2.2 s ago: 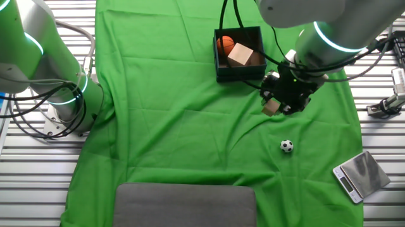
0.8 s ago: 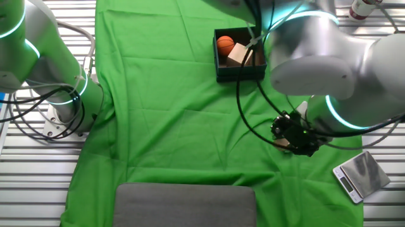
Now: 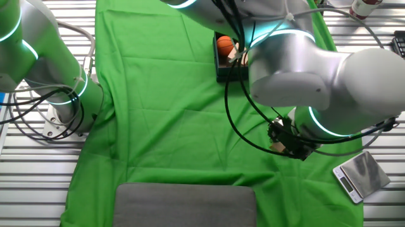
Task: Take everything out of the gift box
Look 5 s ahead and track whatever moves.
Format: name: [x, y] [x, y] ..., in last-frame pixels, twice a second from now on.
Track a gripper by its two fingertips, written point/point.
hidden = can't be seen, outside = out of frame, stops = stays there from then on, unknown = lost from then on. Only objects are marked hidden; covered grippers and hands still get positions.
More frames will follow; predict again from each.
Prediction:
gripper: [274, 142]/[282, 150] [274, 141]/[283, 152] [276, 133]/[286, 144] [276, 113]/[281, 119] [277, 111]/[278, 111] [278, 111]/[278, 111] [277, 93]/[277, 93] [271, 72]/[271, 72] [269, 69]/[269, 69] [269, 69]/[269, 69] [260, 52]/[260, 52]

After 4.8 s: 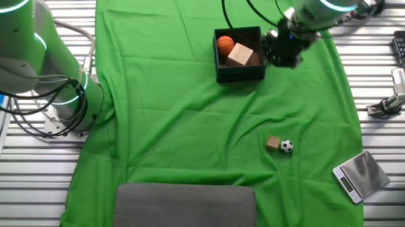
large wooden cube: [240, 56] [240, 56] [240, 56] [240, 56] [240, 56] [240, 56] [240, 56] [240, 57] [241, 54] [246, 52] [258, 53]
gripper: [265, 58]/[265, 58] [254, 51]/[254, 51] [249, 51]/[250, 52] [244, 49]/[253, 56] [234, 45]/[254, 60] [233, 45]/[255, 62] [234, 48]/[253, 63] [235, 49]/[253, 63] [238, 47]/[251, 58] [243, 39]/[256, 52] [257, 40]/[271, 54]

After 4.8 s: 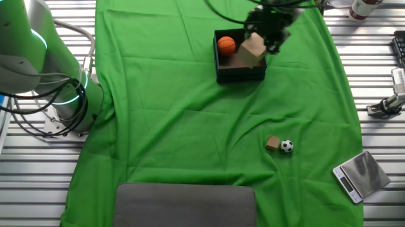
large wooden cube: [252, 50] [266, 58] [270, 72] [270, 75] [269, 74] [272, 85] [275, 110] [275, 137] [269, 142] [259, 143] [259, 143]
gripper: [252, 40]/[266, 53] [262, 49]/[278, 63] [266, 64]/[283, 77] [267, 63]/[282, 77] [267, 63]/[281, 78] [268, 69]/[282, 84] [271, 102]/[287, 117] [271, 125]/[288, 138] [266, 132]/[283, 145] [255, 131]/[272, 144] [255, 130]/[272, 143]

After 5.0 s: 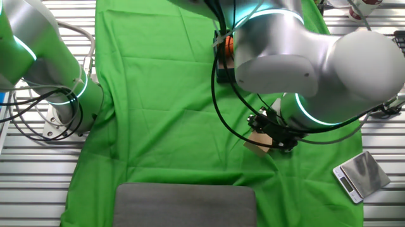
small wooden cube: hidden [273, 143] [274, 144] [276, 145] [280, 146] stops
small toy soccer ball: [287, 146] [287, 146] [288, 146] [291, 146] [296, 146] stops
gripper: [255, 130]/[272, 143] [253, 130]/[269, 143] [253, 129]/[269, 142] [263, 130]/[280, 143] [262, 130]/[279, 143] [260, 128]/[283, 144] [270, 114]/[286, 127] [278, 87]/[284, 93] [277, 78]/[278, 80] stops

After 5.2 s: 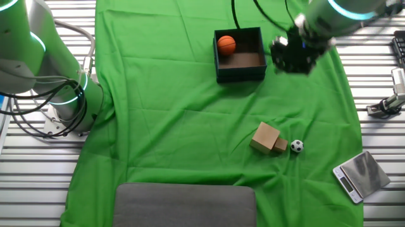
gripper: [278, 72]/[278, 72] [264, 50]/[264, 50] [255, 42]/[255, 42] [255, 42]/[255, 42] [254, 42]/[254, 42] [239, 35]/[246, 40] [225, 29]/[242, 44] [229, 32]/[245, 45] [232, 37]/[239, 42] [235, 39]/[236, 40] [227, 36]/[237, 43]

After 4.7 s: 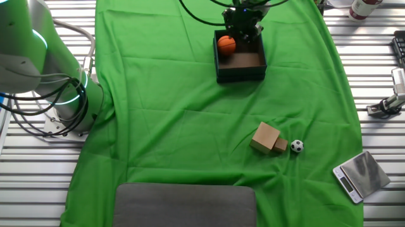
orange toy basketball: [226, 45] [226, 46] [227, 46] [228, 45] [230, 43] [244, 39] [248, 38] [248, 38] [248, 38] [251, 47] [252, 47]
gripper: [231, 37]/[237, 42] [224, 34]/[239, 45] [222, 36]/[236, 47] [223, 38]/[236, 48] [228, 35]/[239, 43] [242, 31]/[254, 40] [246, 30]/[258, 39] [246, 29]/[258, 39] [246, 29]/[256, 40] [254, 47]/[265, 58] [272, 70]/[274, 72]

